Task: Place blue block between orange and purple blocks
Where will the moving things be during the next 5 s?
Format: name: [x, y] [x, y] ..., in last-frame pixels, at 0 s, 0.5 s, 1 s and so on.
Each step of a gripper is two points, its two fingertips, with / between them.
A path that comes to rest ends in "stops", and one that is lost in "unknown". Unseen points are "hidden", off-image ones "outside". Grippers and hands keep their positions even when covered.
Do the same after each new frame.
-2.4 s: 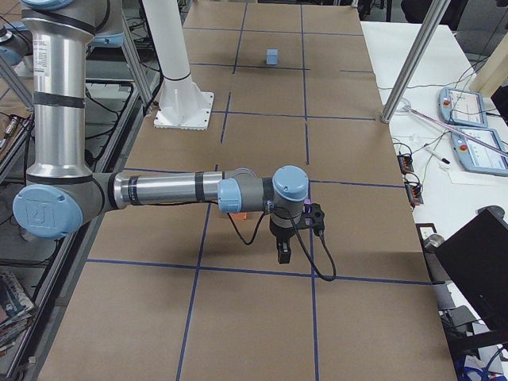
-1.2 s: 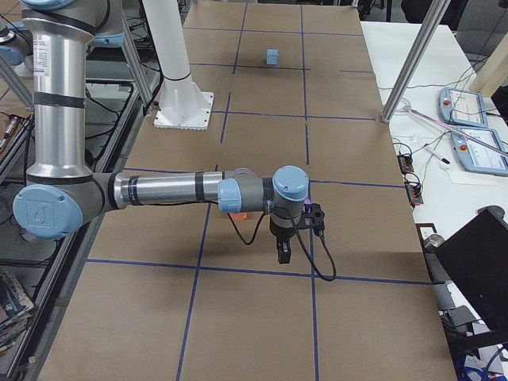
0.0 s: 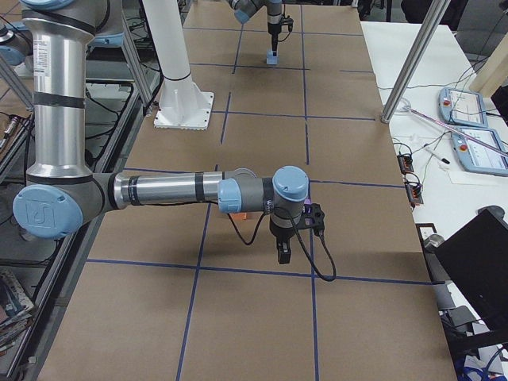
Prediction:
blue block: [272, 57] [275, 59] [277, 60] [278, 67] [276, 87] [275, 96] [274, 104] [274, 110] stops
left gripper: [275, 56]/[275, 52] [276, 60]/[276, 55] [278, 64]/[278, 58] [278, 73]/[278, 66] [276, 91]/[276, 84] [278, 88]/[278, 82] [280, 85]/[280, 80] [282, 83]/[282, 79] outside outside outside
right gripper: [284, 264]/[284, 255] [284, 264]/[284, 255] [284, 264]/[284, 255] [284, 264]/[284, 255] [284, 263]/[284, 255] [285, 262]/[285, 253] [286, 260]/[286, 252] [289, 254]/[288, 246] [297, 231]/[296, 223] [301, 202]/[299, 194] [295, 159]/[295, 152]

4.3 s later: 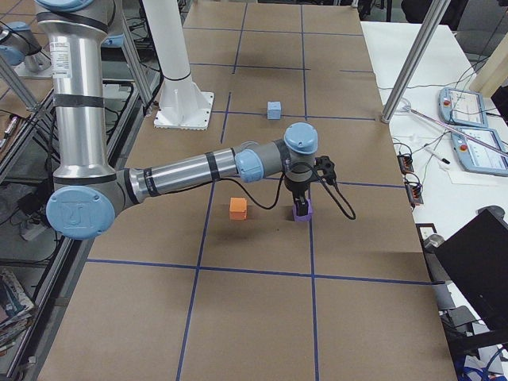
blue block: [274, 110] [274, 110] [274, 110] [274, 110] [274, 110] [276, 112] [283, 116] [287, 132] [279, 171] [273, 195] [272, 203]
right gripper: [302, 215]/[301, 207] [297, 172]/[296, 165] [291, 132]/[291, 126] [285, 126]/[285, 120] [278, 121]/[279, 114] [277, 119]/[277, 111] [284, 121]/[284, 114] [288, 137]/[288, 129] [280, 177]/[280, 168] [274, 200]/[274, 190] [275, 206]/[275, 197]

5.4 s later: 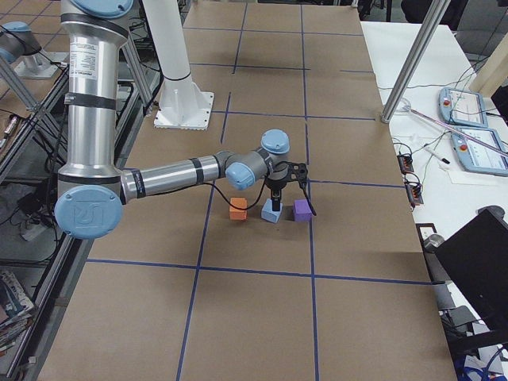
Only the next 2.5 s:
right gripper: [275, 211]/[276, 202] [276, 230]/[276, 221] [277, 249]/[277, 240] [277, 262]/[277, 253] stops

